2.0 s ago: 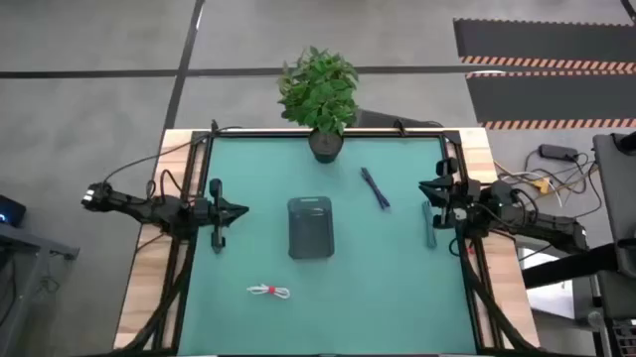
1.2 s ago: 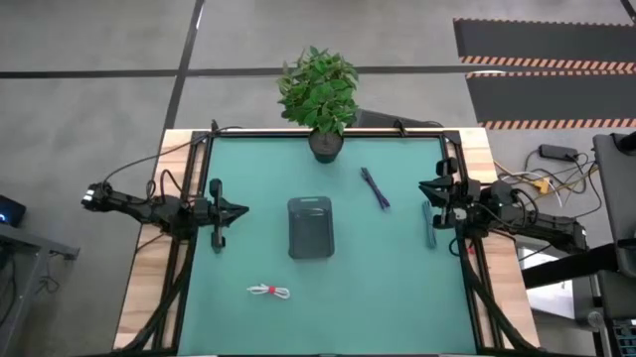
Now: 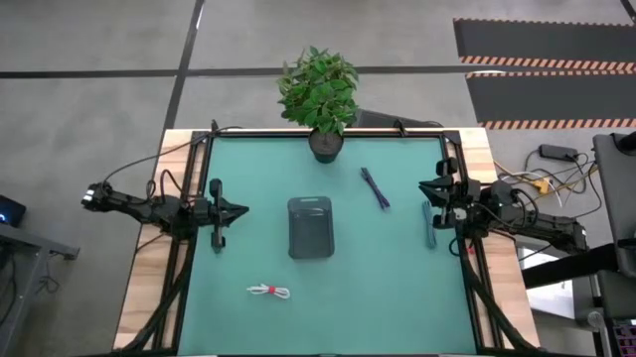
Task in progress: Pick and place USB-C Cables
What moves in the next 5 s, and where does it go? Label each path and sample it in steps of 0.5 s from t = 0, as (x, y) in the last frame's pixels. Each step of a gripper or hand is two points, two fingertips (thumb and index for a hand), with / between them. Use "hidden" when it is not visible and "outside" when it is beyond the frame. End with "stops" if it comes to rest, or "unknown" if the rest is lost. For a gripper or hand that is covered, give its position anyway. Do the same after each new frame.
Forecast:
left gripper: (248, 208)/(248, 210) (248, 208)/(248, 210) (248, 208)/(248, 210) (242, 202)/(242, 204) (239, 199)/(239, 201) (246, 201)/(246, 203) (253, 208)/(253, 211) (258, 217)/(257, 222) (246, 223)/(244, 227) (233, 226)/(229, 229) (228, 229)/(220, 230)
right gripper: (418, 182)/(418, 186) (418, 182)/(418, 186) (418, 182)/(418, 186) (418, 182)/(418, 185) (419, 178)/(419, 180) (427, 174)/(427, 177) stops

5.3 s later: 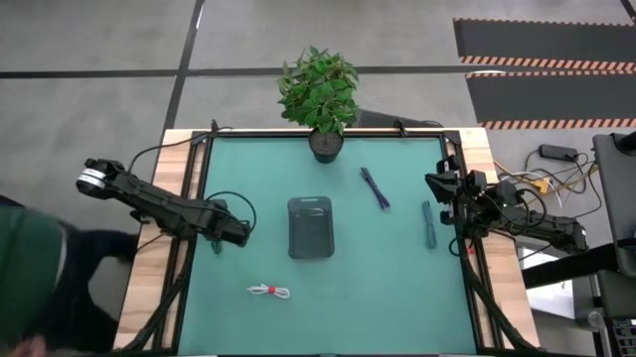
hand on the left: outside outside outside outside (87, 241)/(90, 254) (85, 247)/(90, 258) (63, 261)/(73, 272) (41, 271)/(49, 280) outside outside outside
hand on the right: (30, 341)/(41, 338) (66, 266)/(74, 263) (105, 208)/(114, 209) (105, 234)/(116, 238) (103, 267)/(115, 272) (103, 270)/(115, 277) (101, 272)/(113, 280) (99, 272)/(110, 282) stops

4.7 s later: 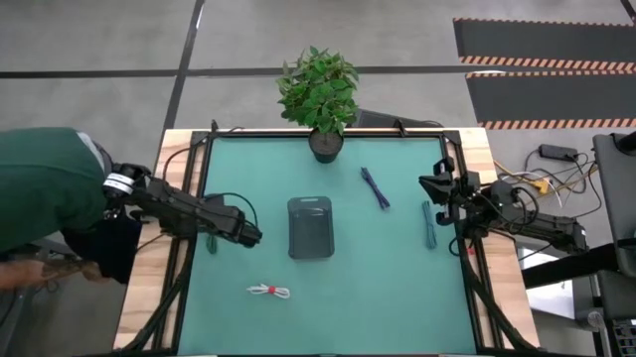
green coiled cable: (215, 230) (215, 230) (215, 230) (250, 231) (285, 231) (320, 232) (324, 221) (324, 221) (320, 228) (316, 235) (314, 236)
left gripper: (226, 225)/(212, 223) (221, 228)/(210, 226) (218, 229)/(214, 228) (253, 229)/(251, 229) (289, 228)/(288, 230) (325, 228)/(325, 231) (326, 220)/(327, 222) (323, 220)/(326, 222) (319, 226)/(322, 227) (315, 232)/(318, 233) (312, 232)/(316, 232)
hand on the right: (98, 267)/(110, 278) (98, 267)/(110, 278) (48, 296)/(55, 305) outside outside outside outside outside outside outside outside

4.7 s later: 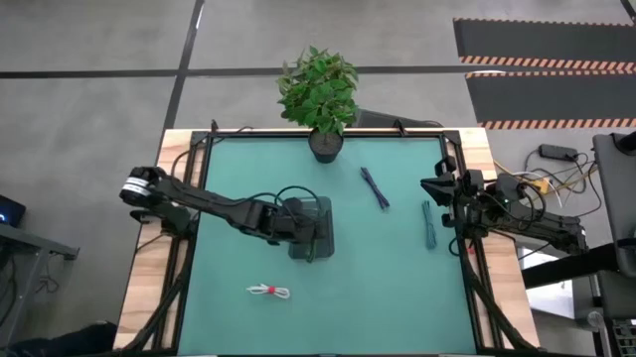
green coiled cable: (315, 238) (313, 234) (311, 230) (309, 228) (307, 229) (305, 229) (307, 230) (309, 229) (310, 229) stops
left gripper: (313, 234)/(317, 235) (312, 230)/(315, 231) (310, 226)/(314, 227) (308, 223)/(312, 224) (307, 224)/(310, 225) (305, 225)/(309, 226) (306, 226)/(310, 227) (308, 225)/(312, 226) (308, 222)/(315, 225) (309, 218)/(320, 223) (320, 224)/(322, 239)

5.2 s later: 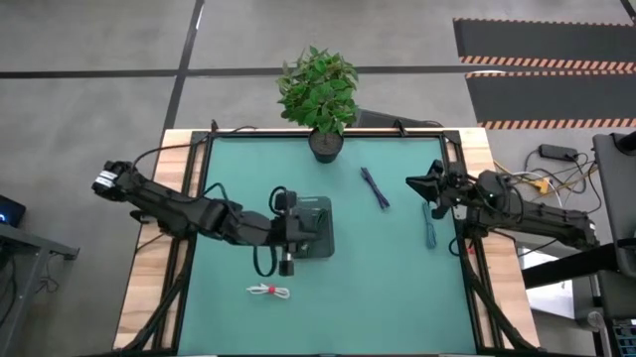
purple coiled cable: (375, 188) (375, 188) (375, 188) (375, 188) (374, 189) (373, 191) (366, 196) (338, 212) (317, 224) (311, 230) (311, 228)
left gripper: (318, 220)/(319, 236) (305, 224)/(303, 235) (289, 219)/(288, 226) (280, 214)/(279, 220) (277, 212)/(277, 219) (275, 210)/(275, 217) (273, 208)/(273, 215) (274, 209)/(274, 216) (273, 208)/(273, 215) stops
right gripper: (405, 178)/(405, 180) (384, 180)/(385, 183) (376, 188)/(380, 192) (378, 188)/(374, 194) (378, 186)/(370, 192) (376, 187)/(370, 192) (366, 191)/(363, 194) (333, 204)/(332, 208) (316, 218)/(314, 221) (311, 225)/(307, 228) (312, 223)/(308, 225)

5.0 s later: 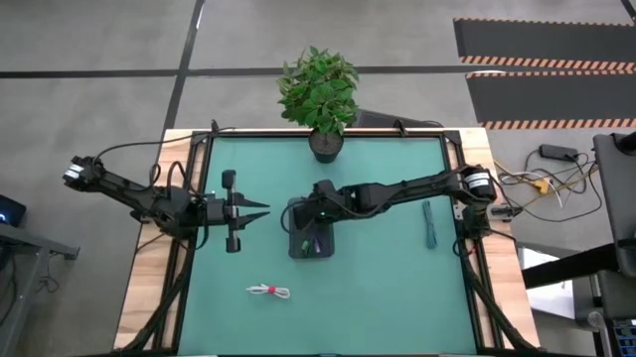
left gripper: (270, 206)/(270, 212) (270, 206)/(270, 212) (270, 206)/(270, 212) (270, 206)/(270, 212) (273, 209)/(273, 215) (281, 216)/(281, 221) (289, 222)/(289, 228) (292, 236)/(292, 241) (293, 254)/(291, 260) (293, 272)/(290, 279) (279, 279)/(274, 289)
right gripper: (312, 223)/(308, 225) (315, 225)/(311, 227) (317, 224)/(308, 228) (316, 222)/(307, 226) (318, 221)/(310, 226) (324, 224)/(319, 230) (330, 227)/(328, 233) (339, 224)/(339, 230) (350, 217)/(350, 224) (362, 210)/(362, 217) (362, 209)/(362, 216)

